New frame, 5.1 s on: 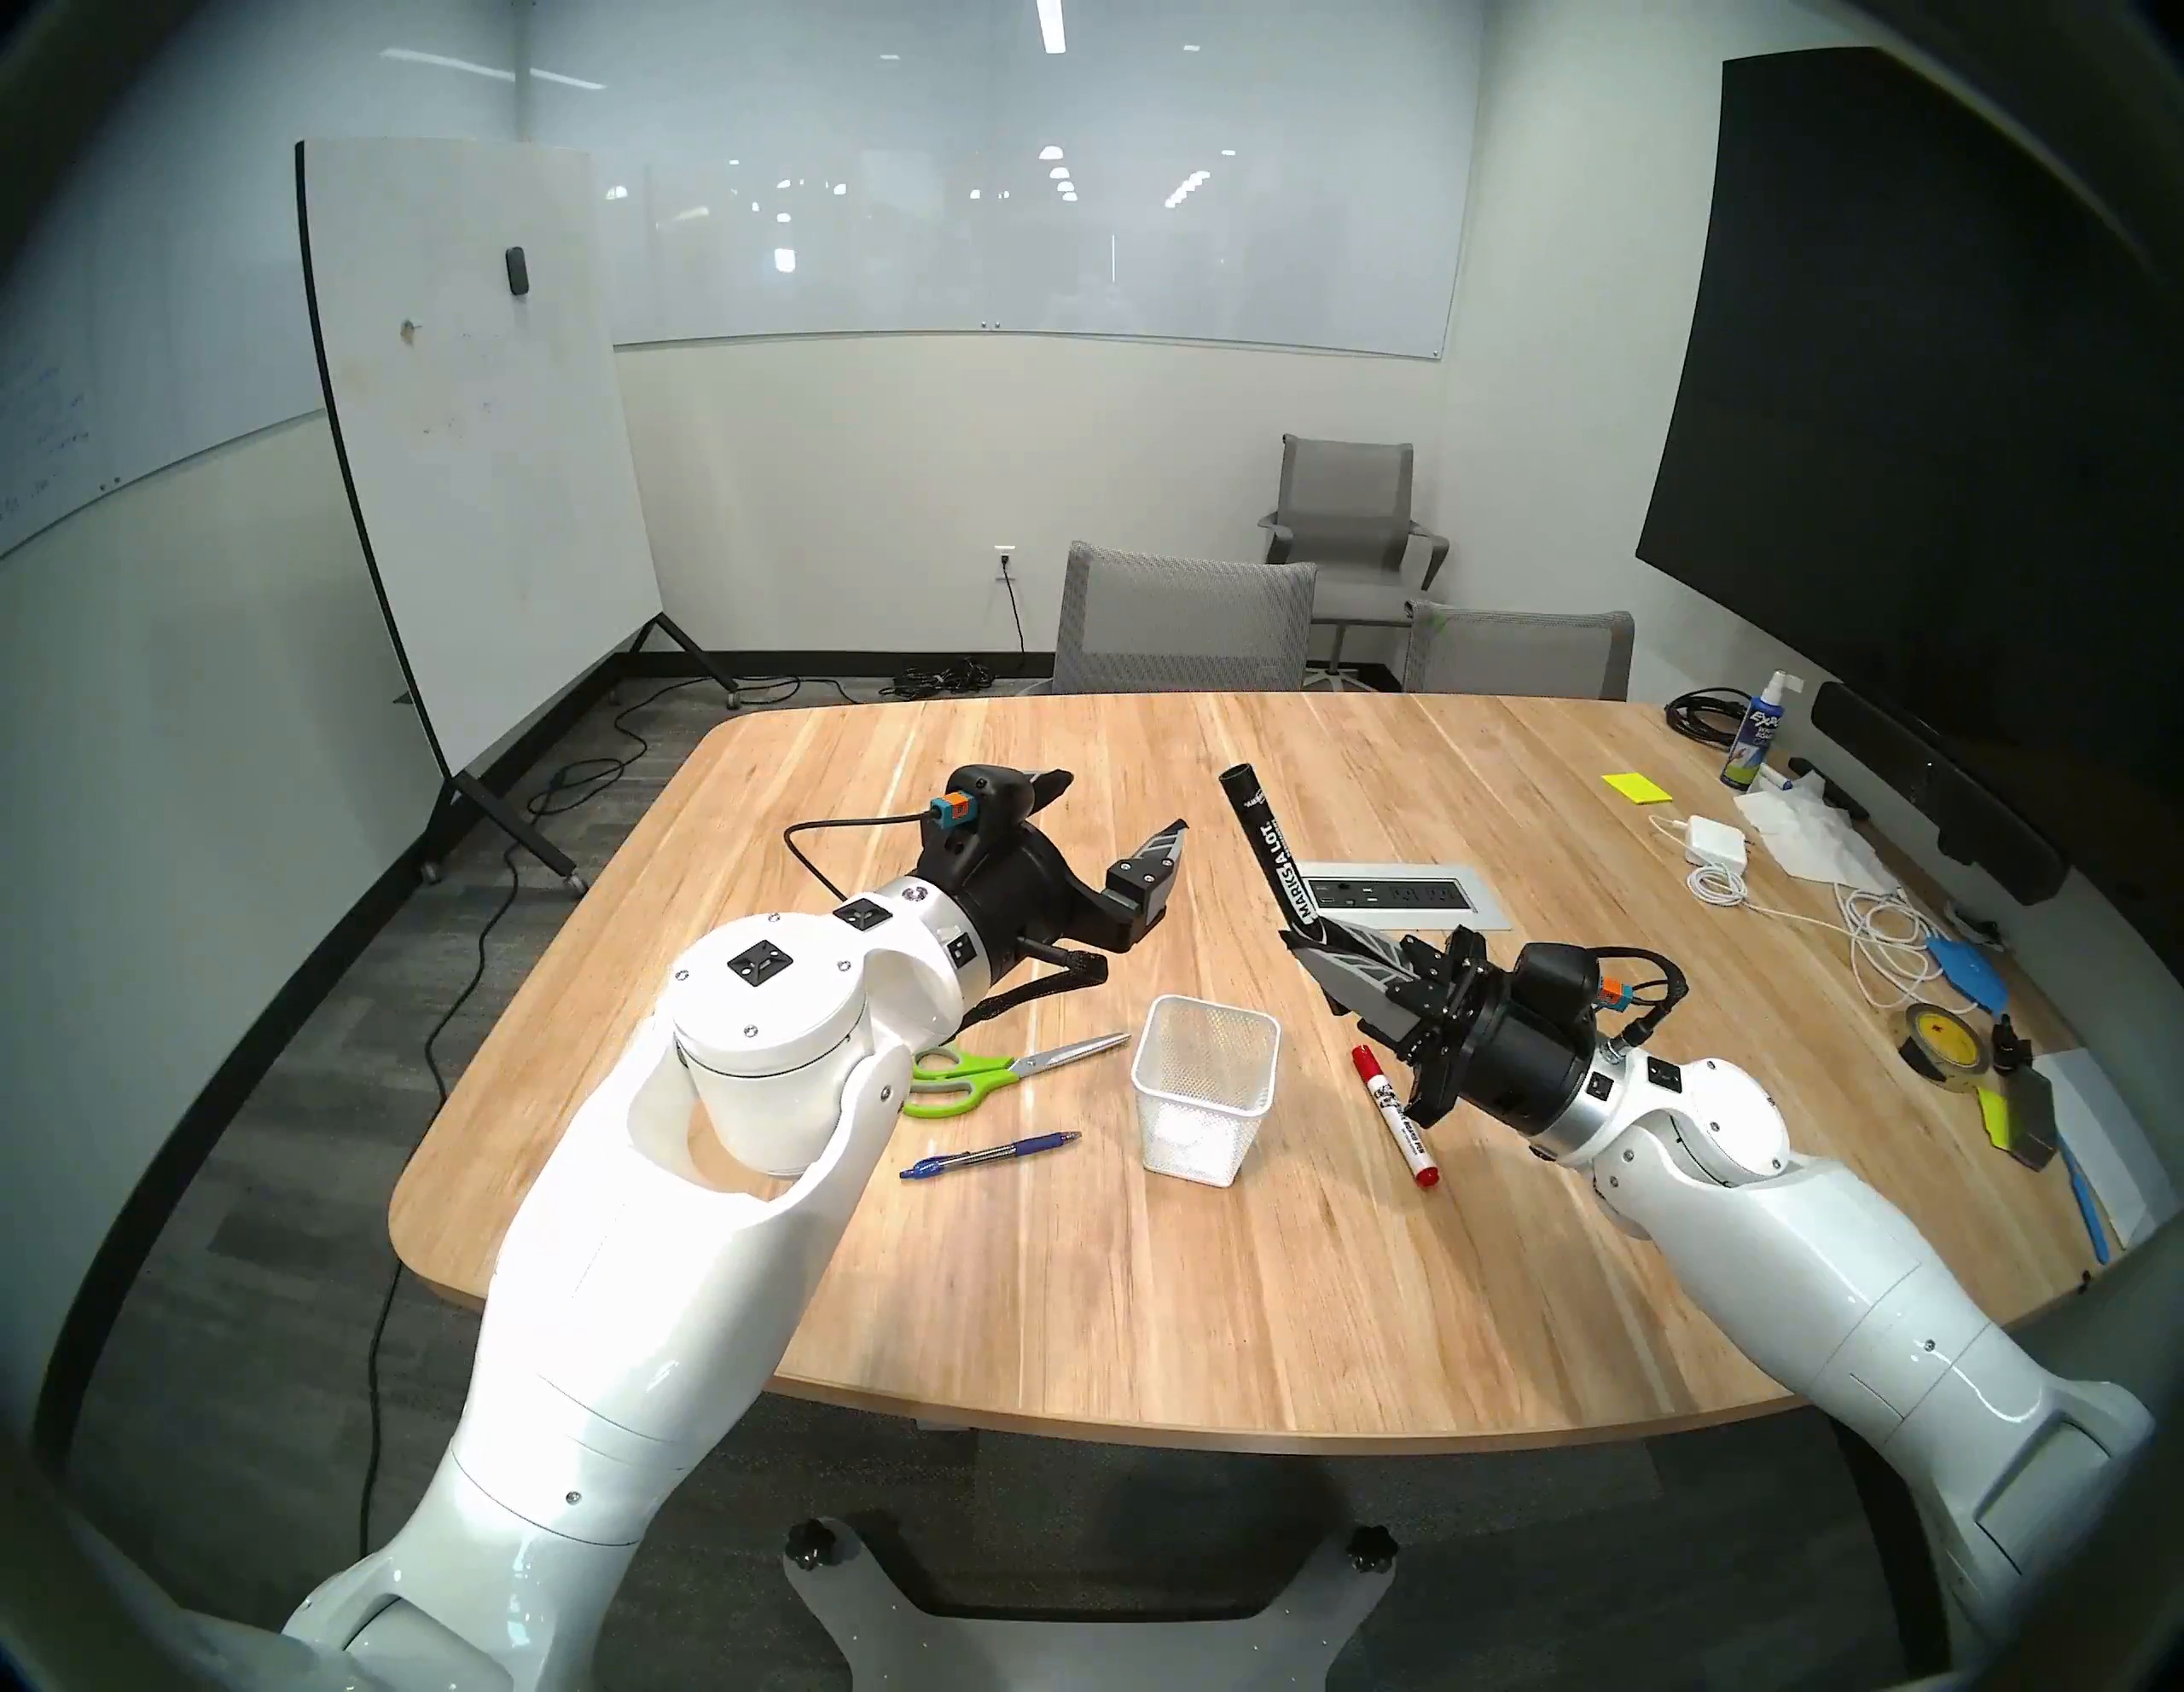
robot's left gripper: (1081, 772)/(1184, 817) (1113, 760)/(1218, 806) (1119, 740)/(1225, 786) (1150, 727)/(1257, 775) (1175, 723)/(1283, 773) (1192, 724)/(1300, 776) (1208, 727)/(1316, 781) (1209, 720)/(1317, 775) (1226, 723)/(1334, 780) (1157, 722)/(1263, 771) (1039, 755)/(1144, 797)

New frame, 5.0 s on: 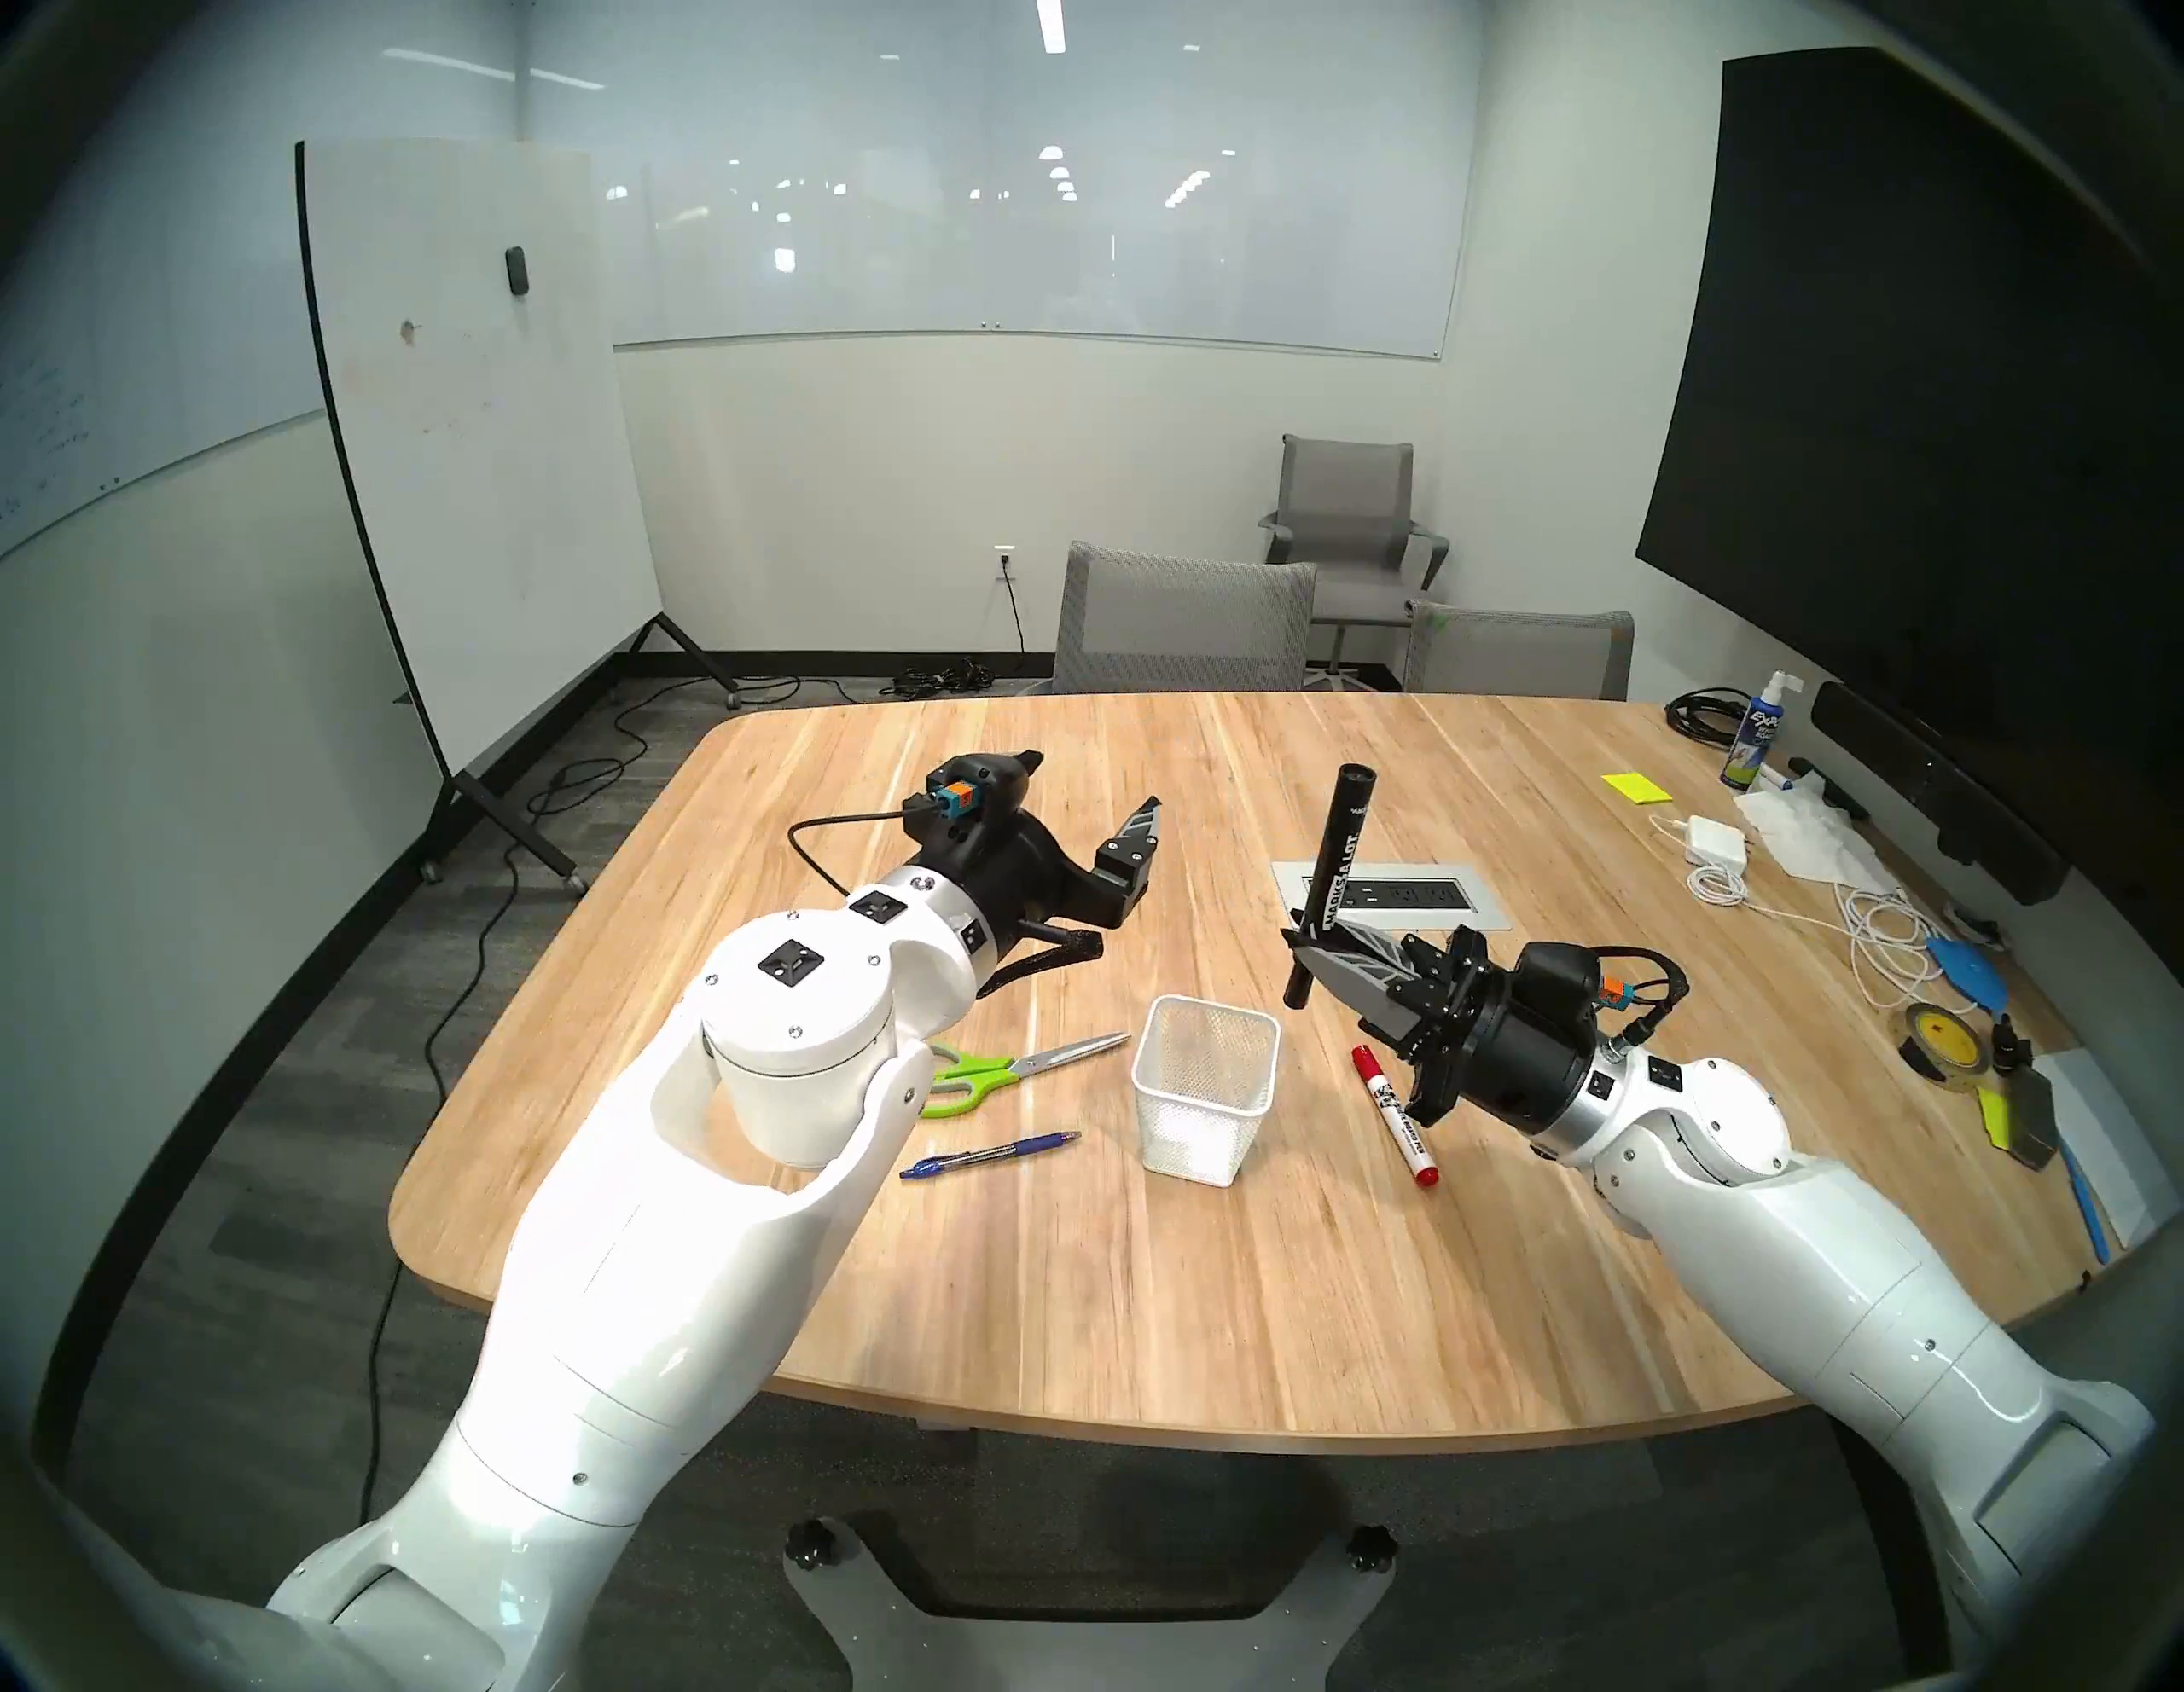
black marker: (1327, 887) (1327, 887) (1327, 887) (1309, 892) (1279, 899) (1267, 909) (1261, 922) (1255, 940) (1252, 954) stops
robot's left gripper: (1039, 755)/(1144, 797) (932, 780)/(1041, 808) stops
robot's right gripper: (1298, 929)/(1295, 937) (1298, 929)/(1295, 937) (1298, 929)/(1296, 937) (1281, 929)/(1278, 937) (1251, 943)/(1248, 950) (1247, 949)/(1243, 957) (1238, 963)/(1235, 970) (1234, 983)/(1230, 990) (1233, 992)/(1230, 999) stops

